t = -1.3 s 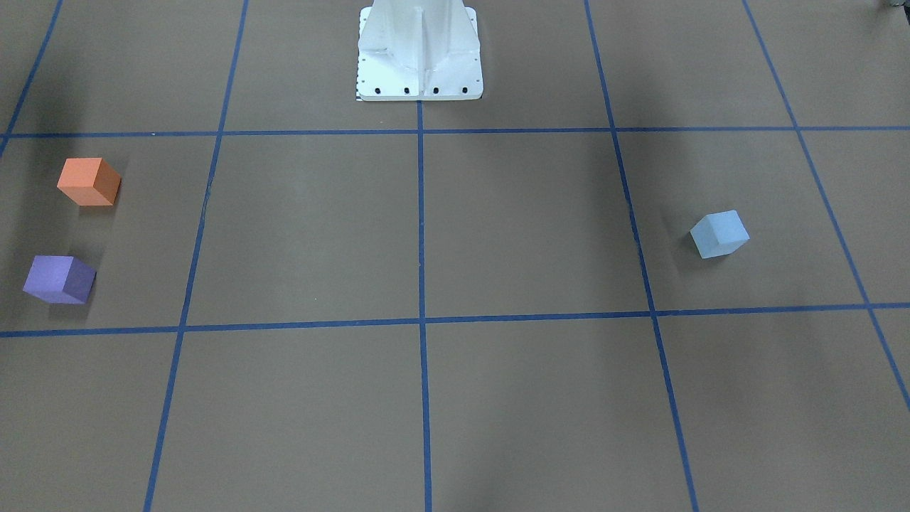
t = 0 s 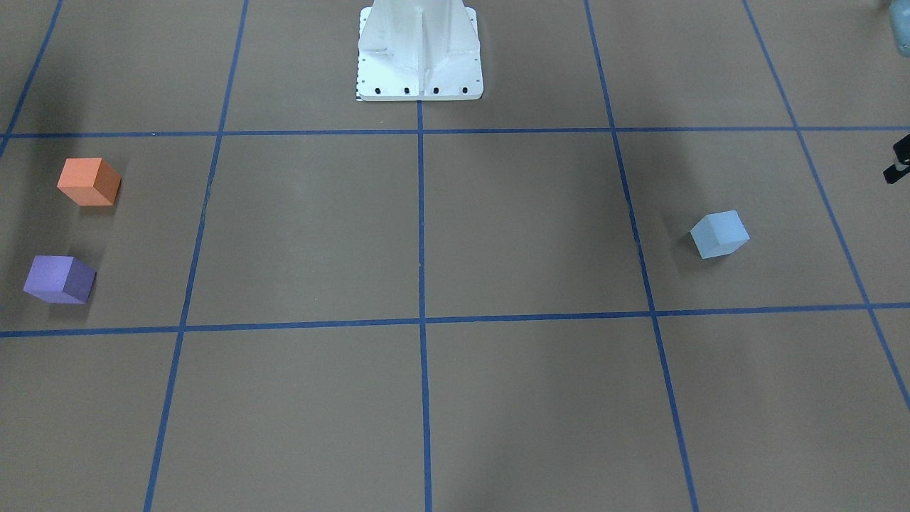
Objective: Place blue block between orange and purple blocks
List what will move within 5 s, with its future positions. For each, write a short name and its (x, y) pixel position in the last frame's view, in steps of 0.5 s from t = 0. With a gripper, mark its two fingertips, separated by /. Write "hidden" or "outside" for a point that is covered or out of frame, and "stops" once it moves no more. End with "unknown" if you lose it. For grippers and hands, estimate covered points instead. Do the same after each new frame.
light blue block: (719, 233) (719, 233) (719, 233) (719, 233) (697, 237) (675, 241) (620, 239) (505, 228) (437, 222) (424, 223) (418, 223)
robot's left gripper: outside/(891, 179) (859, 197)/(809, 196) (777, 212)/(732, 215) (749, 218)/(705, 221) (732, 232)/(692, 234) (705, 238)/(678, 238) (626, 237)/(595, 236) (496, 219)/(466, 218) (439, 221)/(410, 222) (445, 218)/(398, 220) (493, 210)/(440, 208)

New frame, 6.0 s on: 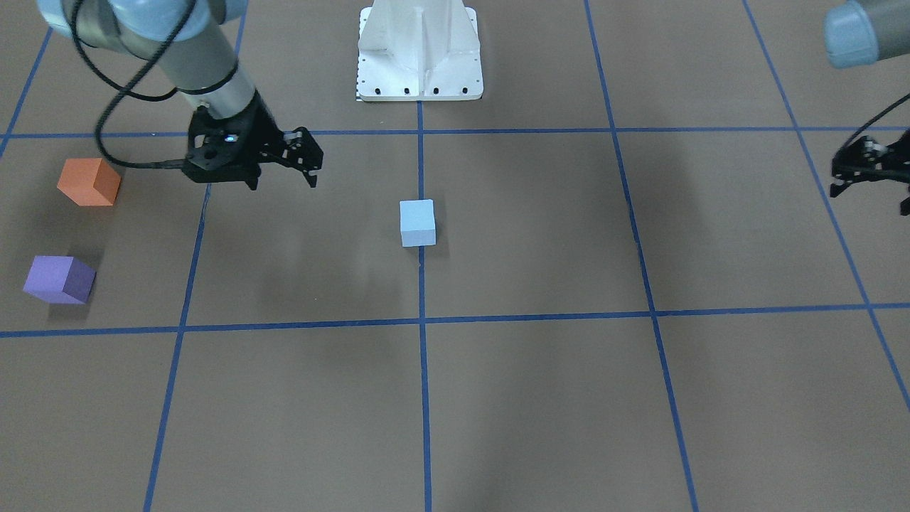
light blue block: (418, 223) (418, 223) (418, 223) (418, 223) (394, 231) (345, 239) (196, 241) (131, 237) (84, 231) (60, 228) (73, 228)
robot's left gripper: (905, 209)/(841, 192) outside outside outside outside outside outside stops
robot's right gripper: (316, 184)/(262, 187) (408, 198)/(357, 200) (438, 212)/(388, 213) (440, 218)/(393, 219) (432, 220)/(403, 221) (374, 234)/(343, 234) (232, 234)/(198, 235) (106, 222)/(71, 222) (72, 215)/(42, 213) (97, 222)/(69, 220) (110, 221)/(76, 221)

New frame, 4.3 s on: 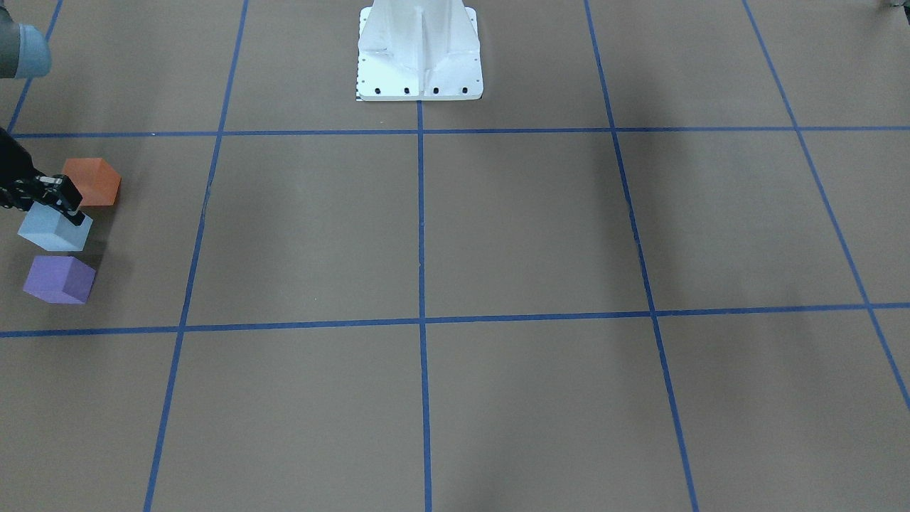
light blue block: (55, 228) (68, 228) (81, 229) stops
robot's right gripper: (87, 220)/(59, 219) (106, 223)/(77, 221) (110, 215)/(61, 217) (24, 198)/outside outside outside outside outside outside outside outside

